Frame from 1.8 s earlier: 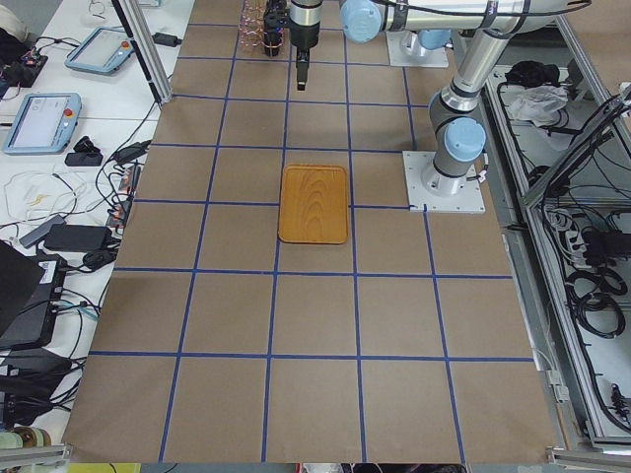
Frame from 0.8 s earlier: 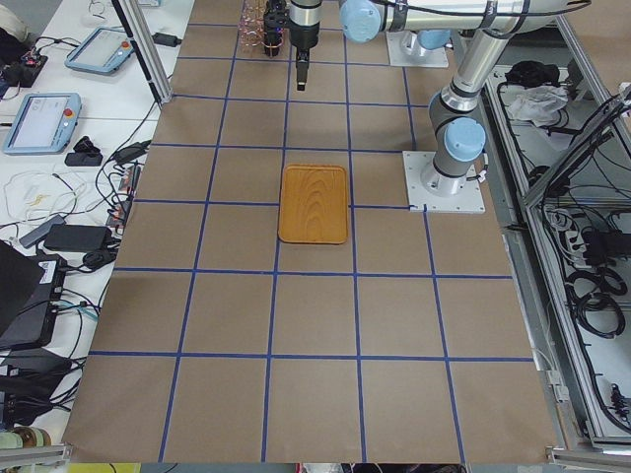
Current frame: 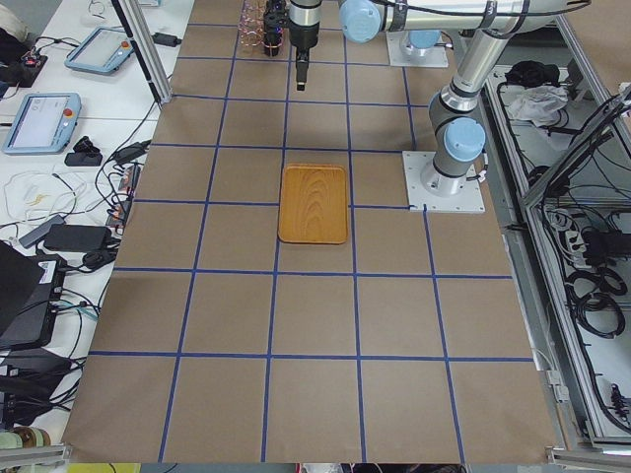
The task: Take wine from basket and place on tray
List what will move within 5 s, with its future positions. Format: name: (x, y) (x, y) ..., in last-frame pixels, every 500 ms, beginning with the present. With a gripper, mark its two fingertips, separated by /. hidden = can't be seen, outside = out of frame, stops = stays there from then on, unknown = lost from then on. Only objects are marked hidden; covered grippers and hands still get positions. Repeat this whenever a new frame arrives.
dark wine bottle: (275, 21) (275, 21) (275, 21) (275, 21) (275, 21) (275, 21) (275, 21) (275, 21) (275, 15) (275, 9) (275, 2)

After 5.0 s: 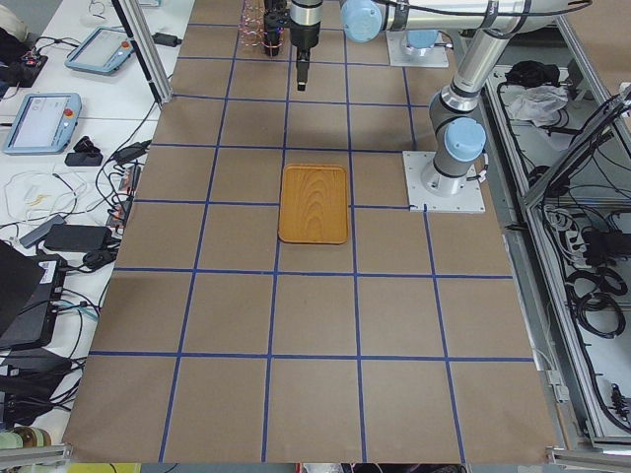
dark wine bottle: (275, 2) (290, 9) (306, 15) (316, 39) (322, 79) (324, 90) (325, 93) stops
robot's left gripper: (301, 91)/(302, 72) (301, 91)/(302, 72) (302, 91)/(302, 72) (304, 91)/(305, 72) (307, 93)/(307, 74) (307, 96)/(306, 77) (306, 97)/(305, 77) (306, 98)/(305, 79) (306, 98)/(305, 79) (311, 77)/(312, 58) (323, 62)/(327, 45)
robot's right gripper: outside outside outside (320, 17)/(323, 11) (323, 57)/(326, 51) (325, 68)/(328, 63) (326, 72)/(330, 66) (323, 73)/(328, 64) (299, 32)/(306, 19) outside outside

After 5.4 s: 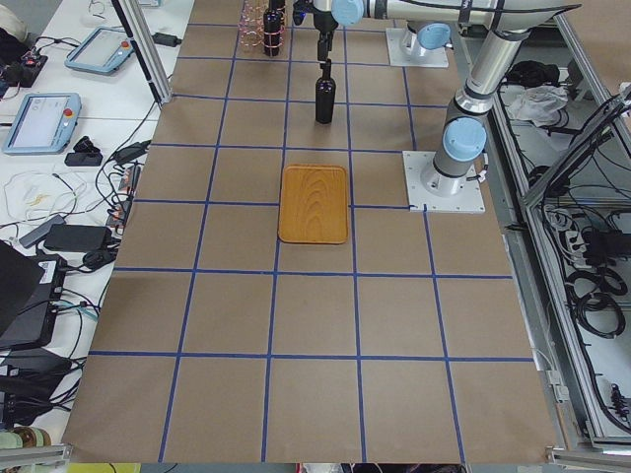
dark wine bottle: (325, 96) (325, 96) (325, 96) (325, 96) (325, 96) (323, 97) (313, 102) (304, 106) (304, 135) (306, 171) (308, 178)
robot's left gripper: (324, 70)/(328, 53) (324, 76)/(328, 61) (327, 81)/(331, 68) (328, 80)/(331, 71) (327, 79)/(330, 68) (327, 77)/(329, 70) (325, 75)/(327, 69) (308, 78)/(310, 71) (297, 121)/(300, 113) (306, 156)/(308, 147) (306, 166)/(308, 157)

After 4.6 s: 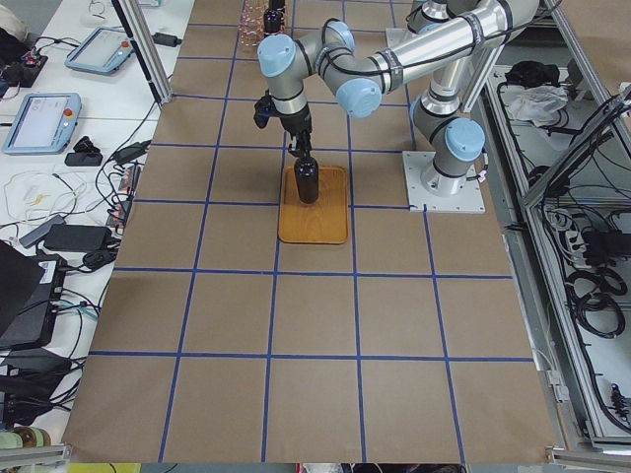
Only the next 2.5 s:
robot's left gripper: (306, 159)/(308, 150) (306, 167)/(308, 158) (301, 167)/(306, 145) (295, 131)/(296, 110) (297, 96)/(299, 77) (302, 82)/(306, 63)

